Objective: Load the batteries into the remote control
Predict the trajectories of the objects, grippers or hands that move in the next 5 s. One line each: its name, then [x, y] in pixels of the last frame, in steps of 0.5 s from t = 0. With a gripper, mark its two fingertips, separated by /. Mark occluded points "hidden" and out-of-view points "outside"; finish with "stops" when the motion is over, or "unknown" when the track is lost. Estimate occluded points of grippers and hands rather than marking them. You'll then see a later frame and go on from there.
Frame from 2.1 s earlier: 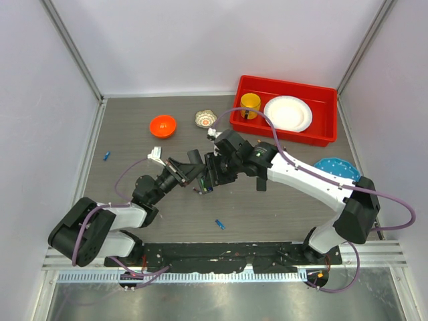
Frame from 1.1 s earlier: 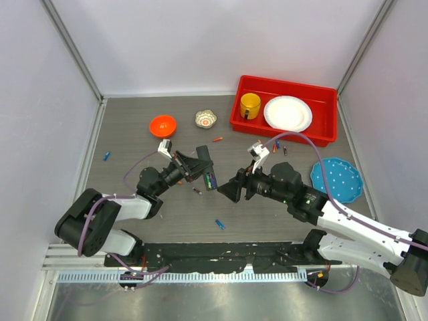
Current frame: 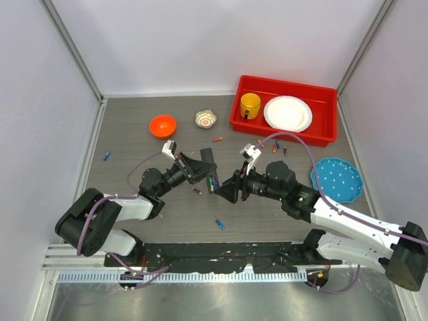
black remote control: [210, 171] [211, 171] [211, 171] [211, 170] [213, 172] [213, 173] [213, 173] [213, 173] [211, 173] [205, 185] [205, 186]
robot's left gripper: [216, 165]/[215, 164] [217, 166]/[216, 165] [216, 165]/[216, 164] [217, 165]/[217, 164] [217, 165]/[217, 164] [219, 167]/[219, 166] [219, 168]/[219, 167] [219, 168]/[219, 167] [216, 167]/[216, 166] [210, 180]/[210, 179] [210, 181]/[210, 180]
robot's right gripper: [215, 190]/[223, 183] [216, 189]/[223, 183] [217, 187]/[222, 183] [216, 185]/[220, 183] [216, 184]/[220, 182] [213, 181]/[219, 178] [211, 184]/[215, 183] [210, 183]/[221, 179] [244, 162]/[264, 163] [254, 181]/[273, 180] [251, 184]/[267, 184]

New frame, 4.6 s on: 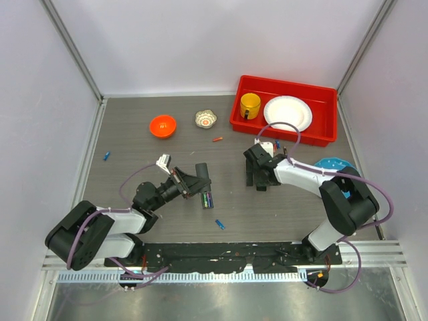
black remote control: [205, 186] [205, 186] [205, 187] [206, 186] [212, 179] [216, 175] stops
robot's left gripper: [210, 180]/[210, 179] [210, 181]/[210, 180] [210, 181]/[210, 180] [211, 181]/[211, 180] [216, 172]/[216, 171] [220, 170]/[221, 169] stops
robot's right gripper: [253, 183]/[271, 183] [251, 184]/[266, 184] [253, 185]/[267, 185] [256, 186]/[265, 186] [244, 170]/[254, 169] [236, 192]/[246, 188] [226, 196]/[236, 191] [220, 192]/[230, 188] stops

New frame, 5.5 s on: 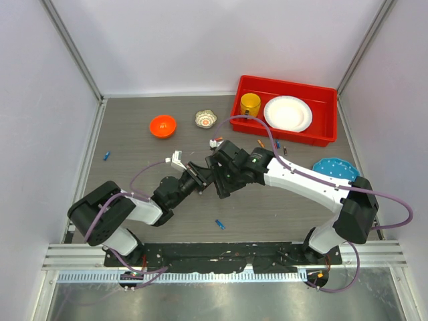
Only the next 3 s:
black remote control: [217, 177] [218, 178] [219, 178] [219, 173] [213, 164] [203, 158] [203, 159]
black battery cover: hidden hidden hidden hidden [216, 176] [201, 169] [198, 170]
robot's left gripper: [222, 171]/[222, 170] [223, 172]/[224, 171] [224, 173]/[224, 172] [226, 173]/[226, 172] [216, 148]/[218, 147] [197, 160]/[200, 160] [197, 155]/[207, 161]
robot's right gripper: [220, 192]/[229, 188] [221, 192]/[230, 189] [222, 192]/[231, 189] [221, 188]/[235, 183] [248, 182]/[266, 177] [252, 182]/[269, 179] [259, 183]/[277, 181]

